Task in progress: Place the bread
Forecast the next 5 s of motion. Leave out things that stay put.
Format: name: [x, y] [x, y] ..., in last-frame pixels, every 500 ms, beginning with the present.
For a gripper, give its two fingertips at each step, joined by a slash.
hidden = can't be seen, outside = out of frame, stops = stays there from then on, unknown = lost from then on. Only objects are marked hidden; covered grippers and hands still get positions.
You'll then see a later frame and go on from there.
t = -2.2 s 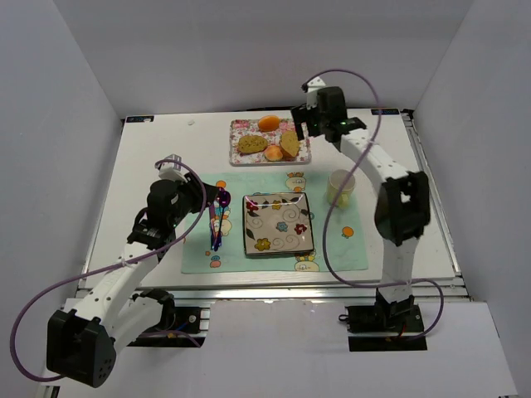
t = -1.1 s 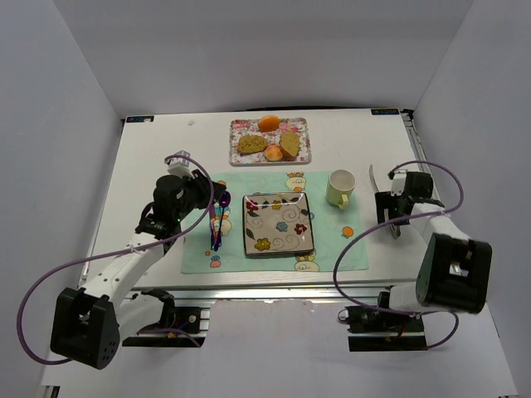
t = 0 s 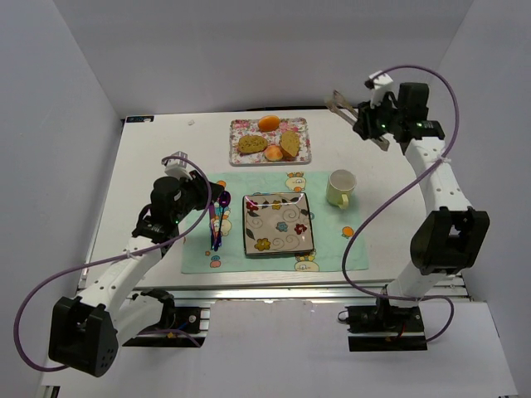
metal tongs: [358, 121] [297, 141] [283, 144] [282, 143] [283, 143] [284, 146] [283, 150] [286, 154] [303, 180] [317, 209] [311, 175]
seeded bread slice: [252, 144] [252, 144] [252, 144] [252, 144] [252, 144] [250, 145] [248, 149] [248, 151] [260, 177] [279, 225] [282, 225]
robot's right gripper: [353, 128]/[363, 123] [290, 145]/[295, 140] [281, 149]/[286, 142] [284, 149]/[289, 141] [284, 147]/[290, 137] [286, 150]/[291, 141] [283, 158]/[287, 150] [285, 155]/[287, 151] [312, 205]/[314, 200] [319, 223]/[323, 213] [308, 163]/[313, 158]

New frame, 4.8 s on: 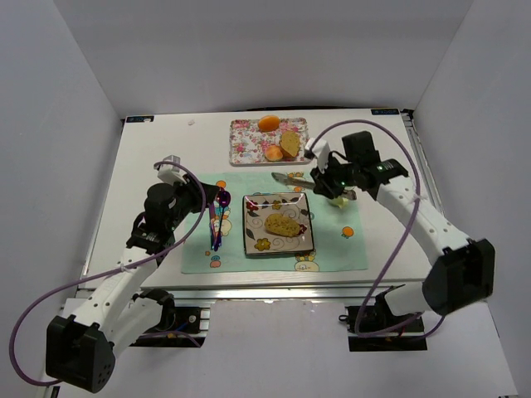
metal tongs: [313, 186] [307, 158] [302, 152] [303, 154] [300, 151] [304, 155] [305, 155] [315, 197] [324, 221] [321, 212] [385, 178]
thick crusty bread slice: [290, 144] [290, 144] [289, 145] [288, 144] [289, 147] [289, 145] [288, 142] [282, 183] [281, 203] [280, 209] [282, 209]
robot's right gripper: [314, 190]/[317, 185] [304, 154]/[313, 148] [301, 156]/[310, 150] [301, 160]/[309, 155] [298, 155]/[307, 150] [300, 161]/[309, 157] [304, 162]/[308, 160] [313, 189]/[316, 186] [325, 227]/[328, 220] [321, 217]/[325, 209] [382, 170]/[384, 170]

